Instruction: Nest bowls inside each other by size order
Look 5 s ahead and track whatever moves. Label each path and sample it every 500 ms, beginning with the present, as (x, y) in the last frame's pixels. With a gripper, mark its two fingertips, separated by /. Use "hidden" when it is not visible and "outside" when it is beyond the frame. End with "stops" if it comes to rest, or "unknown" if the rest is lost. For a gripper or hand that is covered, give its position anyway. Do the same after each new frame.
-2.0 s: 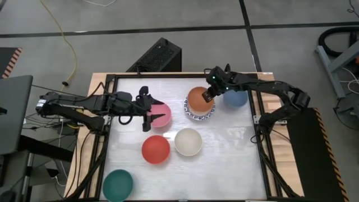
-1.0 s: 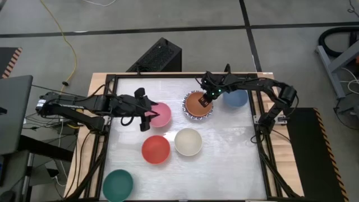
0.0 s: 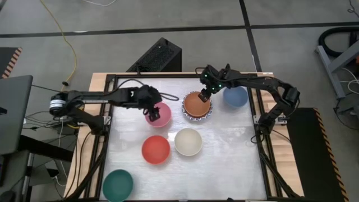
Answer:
pink bowl: (158, 114) (158, 114) (158, 114) (160, 108) (165, 92) (171, 81) (175, 79) (176, 78) (185, 84) (194, 90) (199, 96)
robot's left gripper: (157, 100)/(160, 108) (155, 97)/(158, 104) (155, 102)/(157, 107) (157, 101)/(157, 101) (157, 80)/(157, 80) (162, 69)/(162, 69) (163, 69)/(163, 69) (165, 70)/(165, 70) (168, 76)/(173, 84) (171, 82)/(175, 94) (169, 95)/(171, 108)
robot's right gripper: (202, 95)/(206, 91) (202, 97)/(205, 92) (201, 98)/(205, 93) (202, 95)/(206, 91) (202, 86)/(206, 81) (188, 85)/(193, 78) (186, 81)/(192, 75) (190, 77)/(190, 76) (194, 77)/(194, 77) (210, 81)/(210, 81) (206, 91)/(206, 91)

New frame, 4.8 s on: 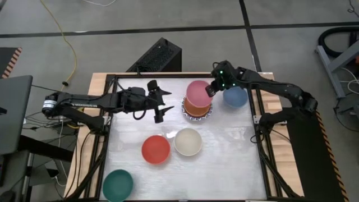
pink bowl: (200, 94) (199, 99) (198, 102) stops
dark green bowl: (118, 186) (118, 186) (118, 186) (118, 186) (118, 186) (118, 186) (117, 186) (123, 174) (129, 157) (140, 141) (155, 122)
red bowl: (156, 149) (156, 149) (156, 149) (156, 149) (156, 149) (156, 149) (156, 149) (156, 149) (158, 148) (163, 146) (167, 145)
robot's left gripper: (172, 93)/(174, 105) (165, 96)/(167, 108) (161, 99)/(163, 111) (154, 113)/(153, 124) (138, 142)/(135, 153) (127, 163)/(123, 175) (127, 168)/(124, 178) (127, 161)/(127, 162) (124, 136)/(124, 136) (134, 128)/(134, 129) (145, 112)/(145, 112)
robot's right gripper: (208, 87)/(208, 87) (205, 94)/(205, 94) (205, 95)/(206, 95) (202, 95)/(206, 92) (201, 94)/(205, 90) (201, 94)/(205, 91) (201, 94)/(205, 91) (201, 94)/(205, 91) (200, 94)/(204, 90) (198, 92)/(202, 88) (192, 86)/(196, 80)

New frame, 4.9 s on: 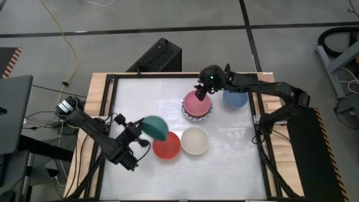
dark green bowl: (154, 128) (159, 96) (163, 106) (180, 127) (193, 119) (185, 95) (180, 80) (177, 72) (175, 64) (176, 65) (177, 66)
robot's left gripper: (143, 117)/(143, 117) (144, 92)/(144, 92) (152, 100)/(152, 100) (172, 118)/(172, 118) (184, 106)/(184, 106) (170, 80)/(170, 80) (176, 76)/(176, 76) (168, 60)/(168, 60) (163, 56)/(163, 56) stops
robot's right gripper: (194, 87)/(198, 82) (189, 89)/(193, 82) (188, 99)/(192, 92) (189, 106)/(194, 98) (205, 109)/(212, 103) (206, 107)/(213, 102) (201, 100)/(208, 95) (192, 94)/(198, 90) (182, 84)/(188, 79) (184, 71)/(191, 67) (186, 67)/(192, 63)

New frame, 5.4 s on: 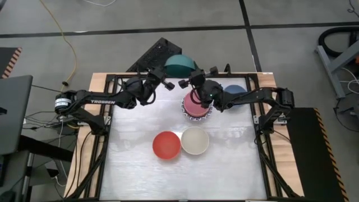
dark green bowl: (180, 67) (180, 69) (180, 71) (192, 69) (199, 81) (200, 91) (200, 95) (200, 98) (199, 99) stops
robot's left gripper: (166, 61)/(166, 61) (163, 62)/(170, 67) (166, 65)/(173, 72) (172, 76)/(178, 85) (162, 95)/(163, 106) (141, 93)/(143, 102) (146, 96)/(148, 105) (147, 97)/(149, 106) (147, 98)/(150, 107) (148, 102)/(149, 111) (148, 102)/(149, 111)
robot's right gripper: (190, 66)/(191, 66) (188, 70)/(188, 70) (188, 63)/(188, 63) (198, 62)/(198, 62) (202, 83)/(202, 83) (201, 92)/(201, 92) (204, 92)/(204, 92) (205, 92)/(205, 92) (202, 94)/(205, 91) (204, 88)/(207, 85) (205, 85)/(208, 82)

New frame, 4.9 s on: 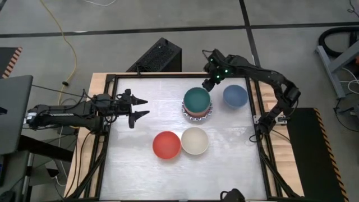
red bowl: (167, 145) (167, 145) (167, 145) (167, 145) (167, 145) (167, 145) (167, 145) (167, 145) (166, 130) (166, 112) (167, 93)
robot's left gripper: (148, 102)/(149, 111) (148, 103)/(149, 112) (150, 104)/(151, 112) (155, 105)/(156, 113) (155, 105)/(156, 113) (156, 110)/(157, 119) (161, 122)/(162, 131) (163, 129)/(164, 138) (163, 136)/(163, 137) (162, 109)/(162, 109) (158, 84)/(158, 84)
robot's right gripper: (203, 87)/(207, 84) (210, 83)/(211, 82) (207, 91)/(207, 91) (209, 84)/(209, 84) (207, 93)/(207, 92) (207, 89)/(207, 88) (216, 94)/(217, 92) (215, 98)/(217, 95) (216, 99)/(218, 96) (217, 91)/(220, 88) (200, 86)/(202, 81)

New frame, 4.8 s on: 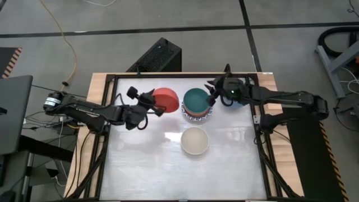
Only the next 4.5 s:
red bowl: (165, 100) (169, 82) (171, 74) (173, 75) (175, 75) (177, 80) (180, 79) (187, 78) (203, 83) (199, 94)
robot's left gripper: (157, 90)/(157, 90) (158, 72)/(158, 72) (159, 63)/(159, 63) (162, 65)/(162, 65) (164, 67)/(164, 67) (167, 70)/(173, 76) (162, 68)/(172, 77) (169, 71)/(178, 81) (174, 94)/(179, 107) (165, 98)/(169, 112)
robot's right gripper: (205, 86)/(208, 82) (192, 89)/(195, 84) (186, 83)/(190, 79) (185, 79)/(192, 74) (189, 75)/(189, 75) (189, 76)/(189, 76) (188, 75)/(188, 75) (193, 69)/(193, 69) (208, 79)/(208, 79) (204, 87)/(204, 87)

